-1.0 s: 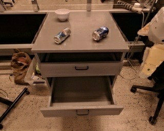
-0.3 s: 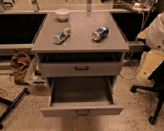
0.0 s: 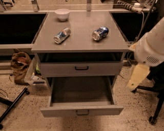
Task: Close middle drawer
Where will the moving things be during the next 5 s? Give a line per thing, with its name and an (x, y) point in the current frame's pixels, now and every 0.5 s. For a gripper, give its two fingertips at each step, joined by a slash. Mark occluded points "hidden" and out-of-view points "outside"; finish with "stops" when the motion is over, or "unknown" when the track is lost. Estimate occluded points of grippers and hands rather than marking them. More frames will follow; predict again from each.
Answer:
robot gripper: (129, 89)/(129, 49) (111, 101)/(113, 65) (100, 113)/(104, 79) (99, 115)/(103, 81) (97, 121)/(102, 90) (96, 126)/(102, 99) (96, 130)/(103, 104) (97, 130)/(104, 107) (99, 130)/(105, 112) (100, 130)/(105, 113) (95, 130)/(100, 113)

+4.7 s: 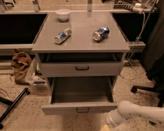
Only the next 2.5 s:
gray drawer with black handle: (82, 94) (82, 93) (82, 88) (82, 82) (81, 80) (81, 79)
robot gripper: (99, 130)/(105, 114) (94, 130)/(98, 112) (89, 126)/(92, 106) (85, 119)/(88, 97) (85, 116)/(88, 94) (86, 115)/(90, 93)

